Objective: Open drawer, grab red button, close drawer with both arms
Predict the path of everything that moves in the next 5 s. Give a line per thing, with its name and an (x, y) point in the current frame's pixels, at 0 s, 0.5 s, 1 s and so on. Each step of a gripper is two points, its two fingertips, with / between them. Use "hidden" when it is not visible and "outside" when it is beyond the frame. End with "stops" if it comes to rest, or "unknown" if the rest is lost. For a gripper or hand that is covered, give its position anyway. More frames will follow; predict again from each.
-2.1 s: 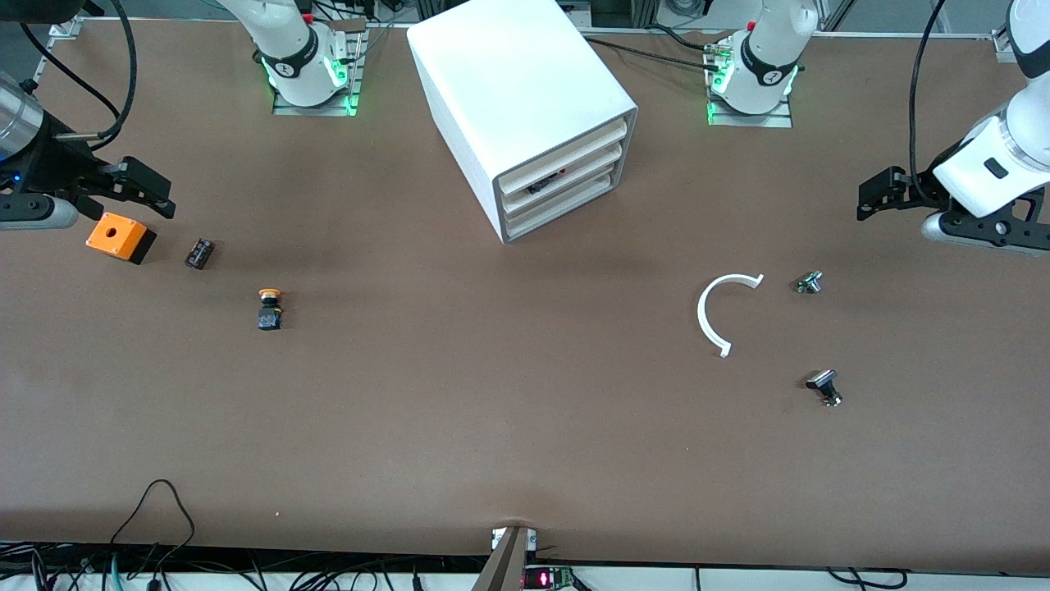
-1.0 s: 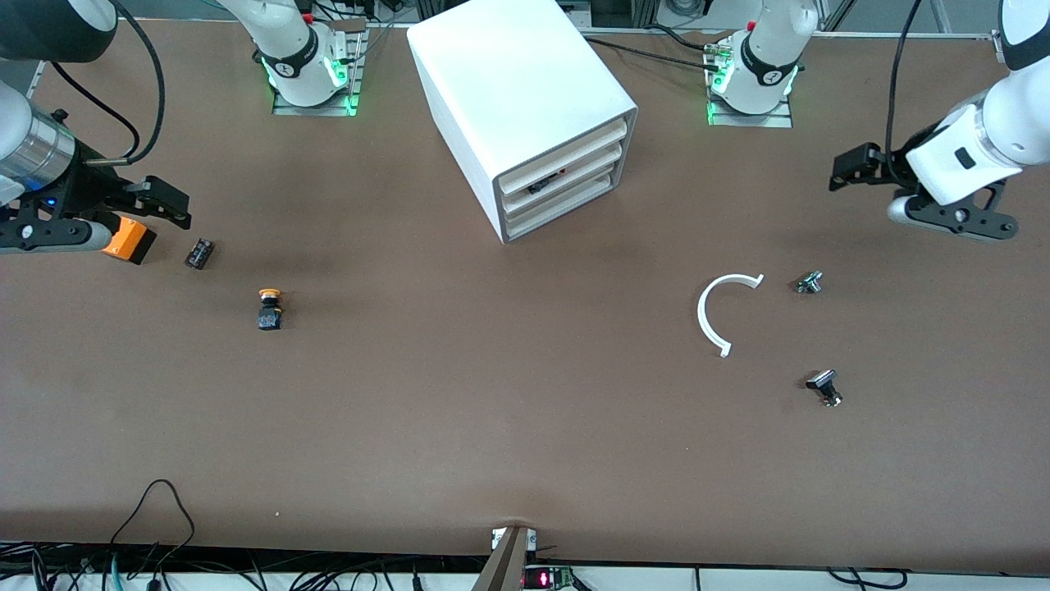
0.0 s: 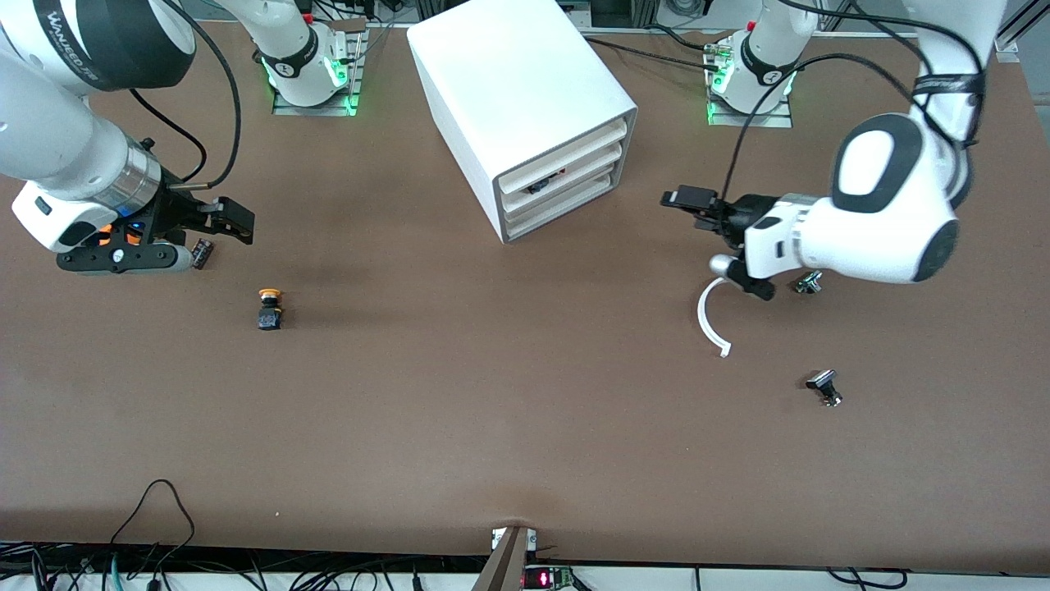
white drawer: (541, 140) (541, 140) (541, 140) (541, 140) (544, 143) (550, 153) (560, 169) (581, 201) stops
red push button: (546, 177) (546, 177) (546, 177) (546, 177) (549, 181) (557, 190) (569, 205) (591, 240) stops
robot's left gripper: (662, 200)/(693, 221) (629, 186)/(645, 217) (601, 177)/(618, 207) (586, 169)/(600, 196) (581, 165)/(588, 180) (584, 169)/(586, 174) (609, 198)/(611, 203) (636, 236)/(641, 247) (657, 231)/(675, 261) (704, 236)/(741, 258) (710, 247)/(762, 259)
robot's right gripper: (186, 241)/(248, 239) (211, 247)/(270, 248) (242, 254)/(300, 258) (277, 250)/(332, 262) (324, 248)/(376, 265) (329, 262)/(382, 279) (387, 274)/(438, 293) (489, 271)/(535, 292) (529, 256)/(572, 283) (558, 241)/(591, 274) (574, 227)/(604, 260)

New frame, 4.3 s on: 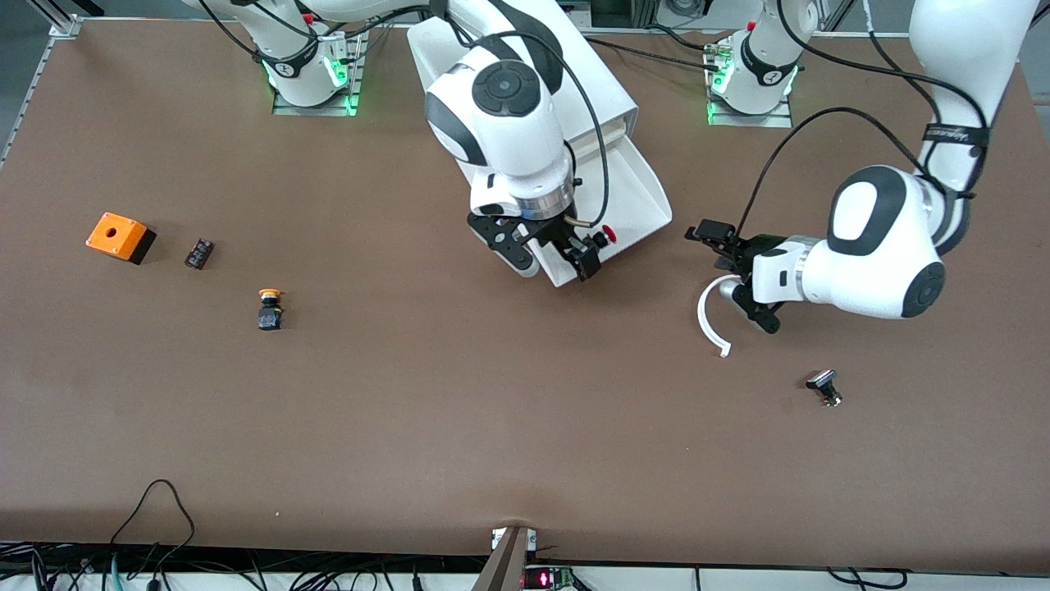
white drawer: (582, 205) (582, 204) (581, 203) (581, 202) (578, 198) (577, 197) (576, 195) (570, 187) (551, 155) (542, 142) (540, 138)
red push button: (592, 245) (592, 243) (592, 241) (592, 239) (592, 231) (531, 242) (438, 267) (342, 301) (311, 315) stops
robot's left gripper: (685, 234)/(712, 262) (710, 242)/(757, 257) (732, 261)/(786, 269) (742, 275)/(795, 275) (732, 277)/(785, 270) (701, 300)/(750, 286) (645, 294)/(688, 278) (599, 250)/(642, 238) (575, 218)/(618, 210) (563, 197)/(605, 186) (560, 190)/(601, 179)
robot's right gripper: (545, 245)/(583, 276) (569, 232)/(600, 266) (572, 228)/(602, 261) (577, 237)/(595, 257) (578, 229)/(591, 244) (533, 242)/(551, 256) (409, 275)/(432, 280) (323, 315)/(345, 314) (294, 325)/(314, 323) (294, 325)/(314, 324) (269, 337)/(314, 332)

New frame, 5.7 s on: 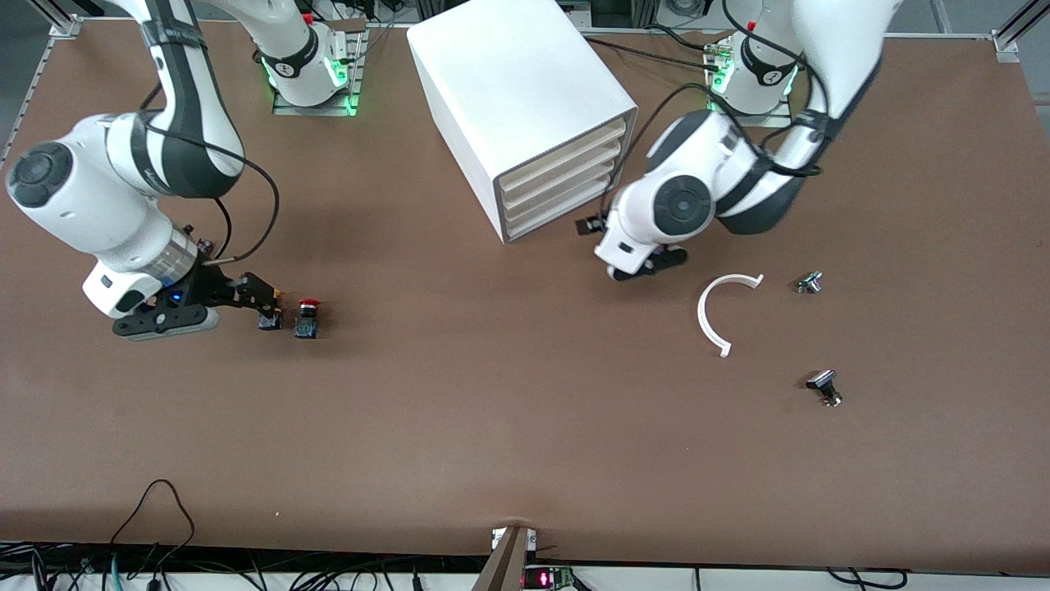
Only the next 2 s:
robot's left gripper: (587, 223)/(631, 211) (687, 263)/(738, 258) (781, 254)/(841, 265) (869, 238)/(936, 254) (856, 222)/(923, 229)
robot's right gripper: (217, 322)/(269, 315) (166, 286)/(225, 282) (122, 241)/(186, 236) (109, 200)/(175, 198) (98, 197)/(165, 197)

